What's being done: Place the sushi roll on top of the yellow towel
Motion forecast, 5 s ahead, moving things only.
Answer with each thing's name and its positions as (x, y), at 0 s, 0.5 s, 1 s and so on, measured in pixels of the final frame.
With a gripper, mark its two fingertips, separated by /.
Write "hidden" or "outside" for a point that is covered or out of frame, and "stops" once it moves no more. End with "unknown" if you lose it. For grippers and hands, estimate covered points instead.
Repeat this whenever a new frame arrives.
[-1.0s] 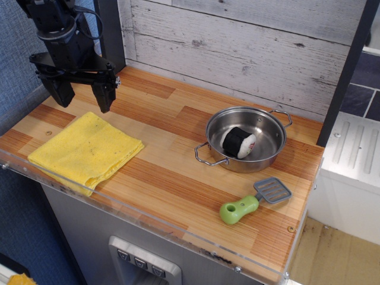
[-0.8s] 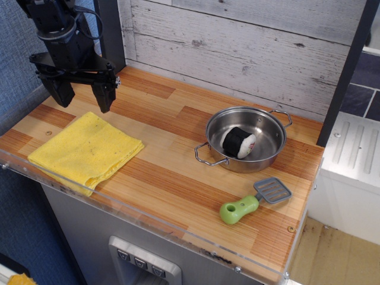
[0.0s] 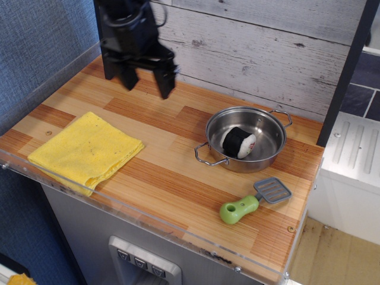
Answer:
black and white sushi roll: (238, 142) (238, 142) (238, 142) (238, 142) (238, 142) (242, 143) (243, 143) (236, 114) (197, 77) (136, 80) (97, 94)
black robot gripper: (130, 90)/(165, 99) (183, 89)/(215, 104) (220, 98)/(249, 116) (229, 117)/(256, 136) (233, 137)/(258, 156) (232, 145)/(248, 160) (233, 147)/(246, 160) (226, 120)/(240, 132) (189, 82)/(202, 93) (127, 87)/(144, 97) (87, 102)/(106, 112)

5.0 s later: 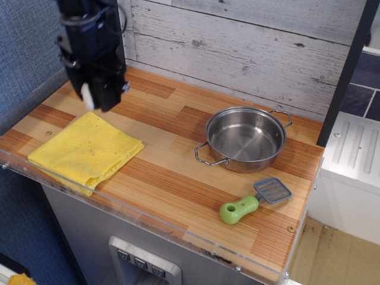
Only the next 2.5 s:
black and white sushi roll: (97, 94) (78, 125) (69, 142) (65, 147) stops
black robot gripper: (87, 102)/(106, 112) (67, 131)/(87, 141) (57, 147)/(78, 158) (44, 143)/(81, 161) (46, 118)/(84, 137) (45, 113)/(82, 133)

